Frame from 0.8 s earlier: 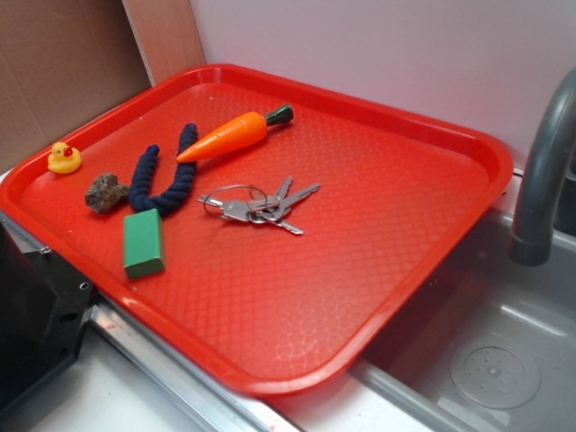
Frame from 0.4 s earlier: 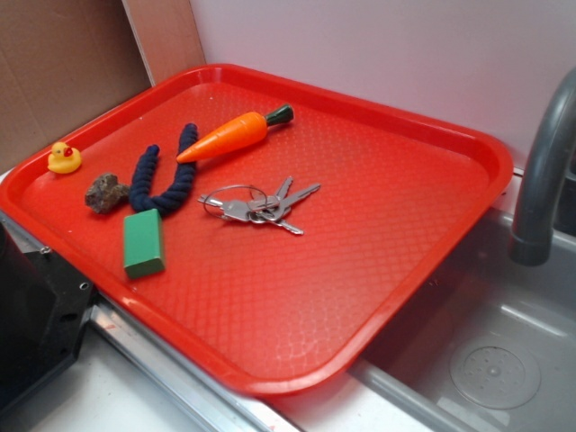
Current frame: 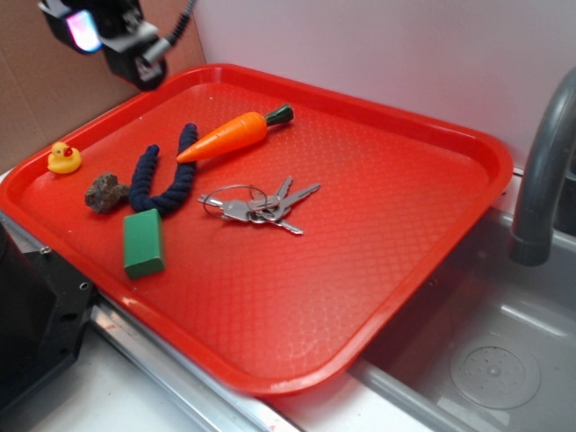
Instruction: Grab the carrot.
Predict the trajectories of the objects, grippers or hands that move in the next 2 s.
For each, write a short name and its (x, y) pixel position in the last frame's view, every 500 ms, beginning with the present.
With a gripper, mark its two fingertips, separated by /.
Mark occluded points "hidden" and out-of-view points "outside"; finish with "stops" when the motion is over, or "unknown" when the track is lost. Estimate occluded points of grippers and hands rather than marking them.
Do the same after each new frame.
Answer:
orange toy carrot: (236, 134) (236, 134) (226, 132) (203, 125) (179, 119)
robot's right gripper: (98, 60)/(148, 85) (184, 113)/(226, 145) (227, 127)/(266, 159) (236, 127)/(274, 154) (189, 116)/(217, 129)

